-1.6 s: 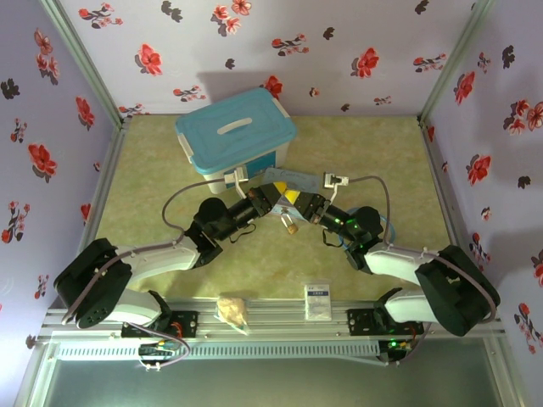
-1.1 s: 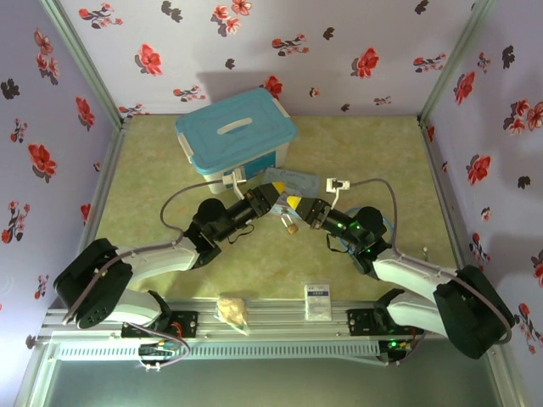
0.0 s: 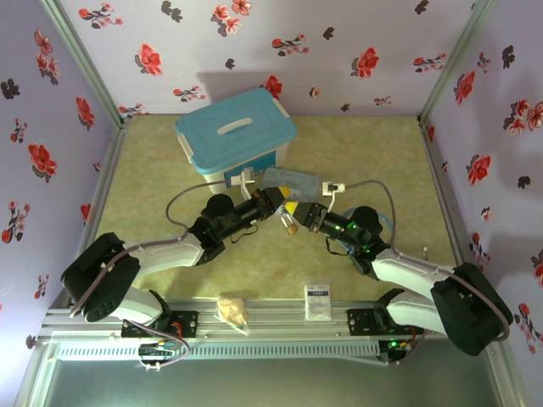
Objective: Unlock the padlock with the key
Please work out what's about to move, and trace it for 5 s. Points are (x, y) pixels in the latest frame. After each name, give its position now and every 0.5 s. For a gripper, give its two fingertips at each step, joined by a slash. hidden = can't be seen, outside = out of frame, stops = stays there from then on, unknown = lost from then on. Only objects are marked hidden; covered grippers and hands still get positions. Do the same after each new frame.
small metal key: (284, 203) (285, 201) (286, 200) (287, 200) (286, 200) (286, 200) (301, 215) (313, 229) (319, 235) stops
robot's left gripper: (289, 191)/(289, 191) (288, 189)/(288, 189) (288, 189)/(288, 189) (288, 188)/(288, 188) (288, 188)/(288, 188) (288, 187)/(288, 187) (265, 198)/(277, 191) (274, 221)/(290, 218) (281, 225)/(296, 224) (291, 221)/(304, 222) (290, 225)/(301, 226)
robot's right gripper: (288, 204)/(288, 204) (291, 202)/(293, 202) (290, 201)/(290, 201) (290, 201)/(290, 201) (289, 202)/(290, 202) (290, 202)/(290, 202) (301, 215)/(301, 215) (319, 232)/(319, 232) (323, 236)/(323, 237) stops

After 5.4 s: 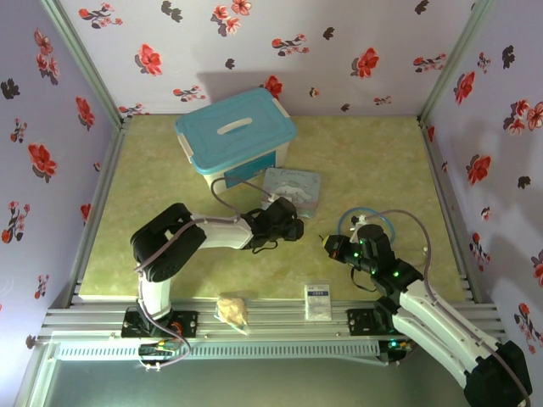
small metal key: (322, 237) (318, 240) (309, 239) (304, 234) (302, 229) (301, 227) stops
robot's left gripper: (290, 228)/(300, 228) (296, 229)/(299, 229) (294, 227)/(296, 226) (293, 223)/(295, 222) stops
robot's right gripper: (326, 240)/(326, 240) (324, 241)/(324, 241) (313, 241)/(314, 241) (307, 235)/(308, 235) (305, 231)/(305, 231) (304, 229)/(304, 229) (303, 229)/(304, 229) (304, 229)/(305, 230) (303, 228)/(304, 229) stops

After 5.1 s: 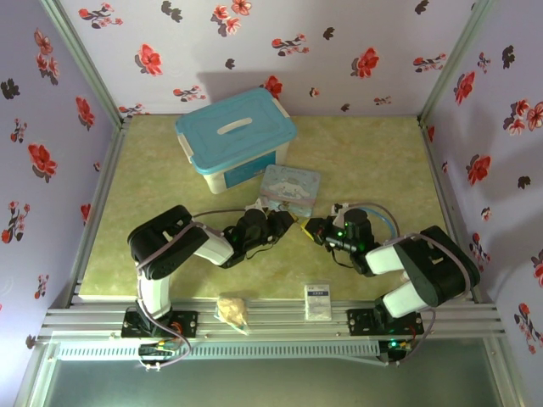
robot's right gripper: (303, 224)/(303, 224) (303, 222)/(304, 223) (301, 220)/(302, 220) (296, 218)/(296, 219) (297, 215)/(297, 216) (301, 215)/(301, 215) (299, 218)/(301, 221) (306, 229)/(316, 231) (302, 235)/(313, 229) (298, 228)/(305, 222) (296, 227)/(299, 224)

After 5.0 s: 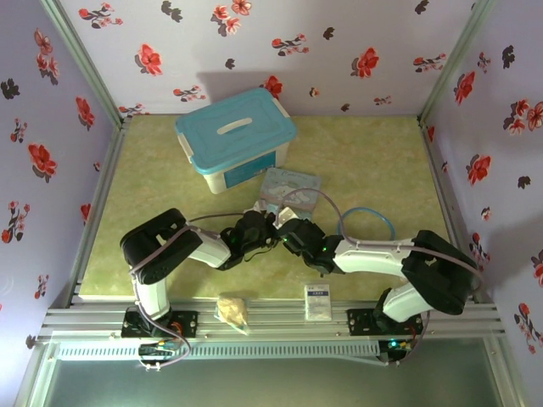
brass padlock: hidden (288, 217) (288, 219) (285, 222) (280, 221) (274, 223) hidden hidden hidden hidden (269, 229)
small metal key: hidden (295, 227) (297, 228) (293, 233) (287, 236) (277, 240) hidden hidden hidden hidden (267, 241)
robot's left gripper: (293, 223)/(294, 221) (294, 223)/(295, 221) (294, 224)/(295, 223) (290, 229)/(291, 228) (285, 232)/(287, 231) (274, 233)/(276, 232) (266, 231)/(270, 232) (260, 230)/(266, 232) (262, 232)/(268, 234) (270, 235)/(277, 239) (244, 207)/(264, 208)
robot's right gripper: (296, 227)/(300, 224) (298, 227)/(300, 226) (297, 229)/(300, 228) (302, 225)/(314, 224) (309, 221)/(323, 222) (310, 220)/(323, 223) (310, 220)/(323, 223) (310, 222)/(323, 224) (311, 223)/(324, 225) (311, 222)/(324, 225) (287, 230)/(302, 230)

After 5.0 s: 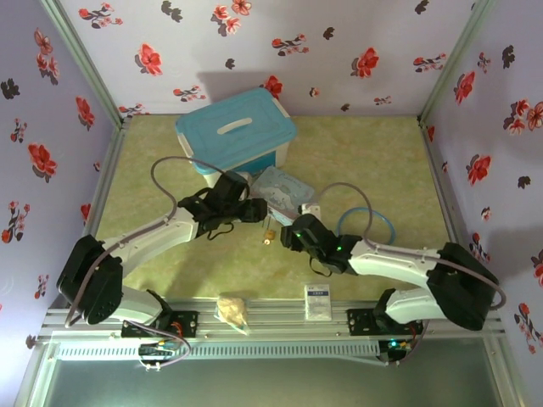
brass padlock: (269, 229) (268, 228) (272, 226) (273, 226) hidden hidden hidden (275, 227) (286, 228) (291, 229) (293, 228)
small metal key: (267, 241) (267, 241) (265, 236) (265, 236) hidden hidden hidden (267, 237) (281, 239) stops
light blue cartoon tin box: (282, 197) (281, 196) (284, 192) (284, 192) (284, 192) (284, 192) (284, 192) (285, 192) (291, 194) (294, 195) (295, 195)
robot's left gripper: (244, 208)/(264, 208) (243, 216)/(259, 215) (248, 219)/(261, 219) (248, 227)/(258, 226) (247, 226)/(257, 225) (243, 226)/(253, 225) (237, 223)/(247, 221) (237, 221)/(248, 220) (243, 210)/(254, 209) (253, 205)/(265, 205) (260, 196)/(275, 196)
robot's right gripper: (287, 230)/(301, 230) (274, 225)/(287, 226) (296, 214)/(309, 216) (278, 219)/(288, 221) (274, 219)/(281, 221) (265, 223)/(275, 226) (264, 226)/(273, 227) (273, 227)/(277, 228) (289, 230)/(292, 231) stops

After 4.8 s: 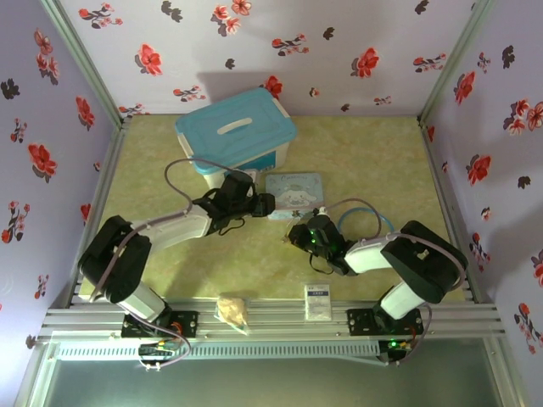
brass padlock: (293, 229) (294, 227) (294, 224) (298, 219) (300, 216) (301, 216) (303, 216) (304, 215) (305, 215) (306, 214) (299, 221)
small metal key: (285, 240) (284, 237) (284, 232) (288, 226) (289, 223) (292, 223) (294, 222) (297, 222) (298, 220) (300, 218) (292, 227)
robot's left gripper: (258, 202)/(272, 201) (266, 195)/(275, 195) (269, 190)/(274, 191) (269, 189)/(273, 189) (268, 189)/(273, 189) (266, 188)/(271, 188) (267, 188)/(271, 188) (265, 188)/(272, 188) (269, 189)/(280, 188) (270, 187)/(277, 187) (266, 185)/(276, 184)
robot's right gripper: (292, 231)/(294, 232) (291, 229)/(293, 231) (292, 226)/(293, 227) (298, 220)/(299, 221) (299, 216)/(301, 217) (304, 211)/(305, 213) (309, 214)/(310, 216) (308, 216)/(309, 217) (306, 216)/(307, 217) (311, 212)/(312, 213) (310, 216)/(311, 218)

